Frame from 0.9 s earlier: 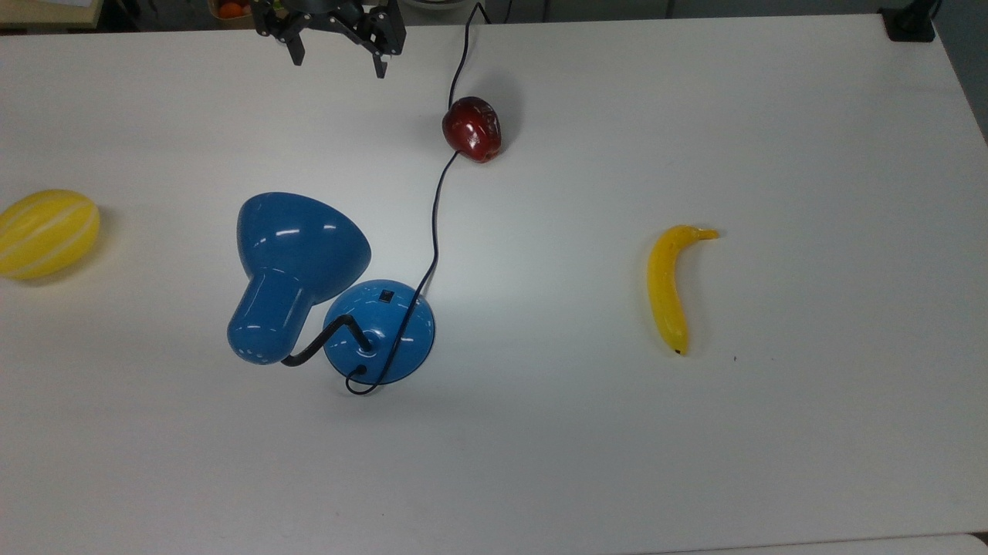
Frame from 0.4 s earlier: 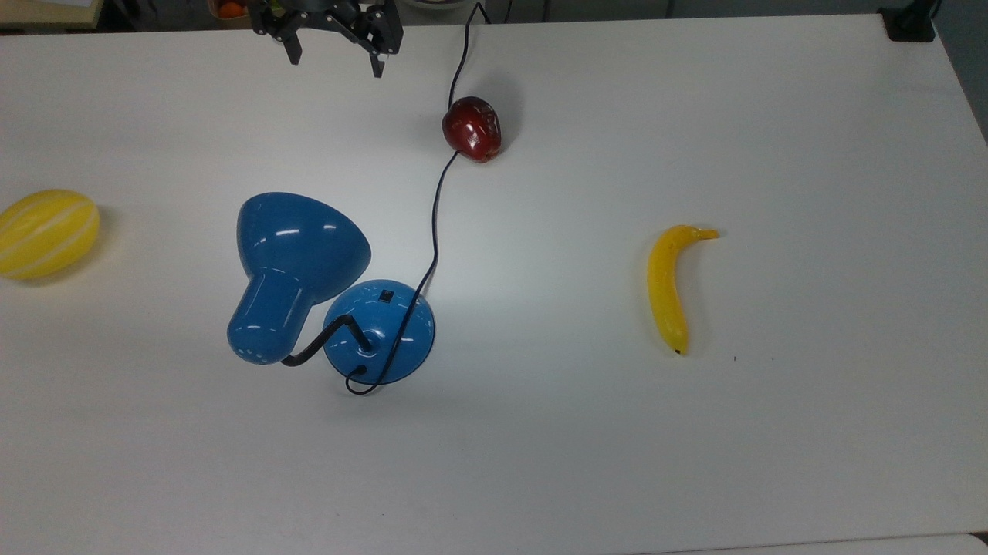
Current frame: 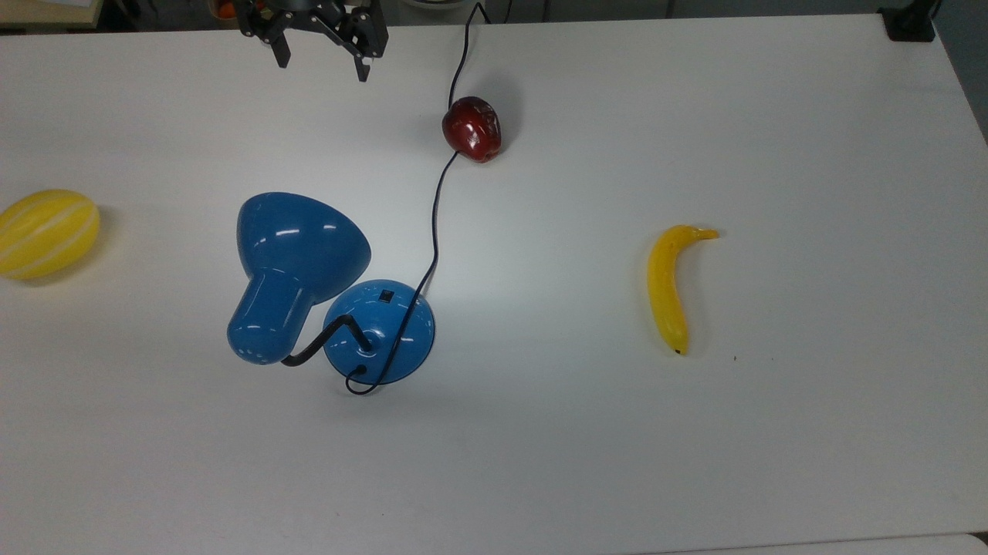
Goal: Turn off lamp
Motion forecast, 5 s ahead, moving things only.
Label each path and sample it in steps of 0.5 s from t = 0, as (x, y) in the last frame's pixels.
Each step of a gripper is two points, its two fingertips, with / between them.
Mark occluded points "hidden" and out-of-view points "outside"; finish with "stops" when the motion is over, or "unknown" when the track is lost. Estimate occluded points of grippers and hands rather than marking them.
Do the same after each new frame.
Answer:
gripper: (291, 64)/(362, 76) (323, 77)/(337, 80) (329, 104)/(329, 104) (345, 174)/(346, 174) (364, 262)/(364, 262) (376, 282)/(376, 282) (381, 286)/(381, 286) (380, 289)/(381, 289) (386, 290)/(386, 290) (397, 290)/(397, 290) (403, 275)/(405, 275)

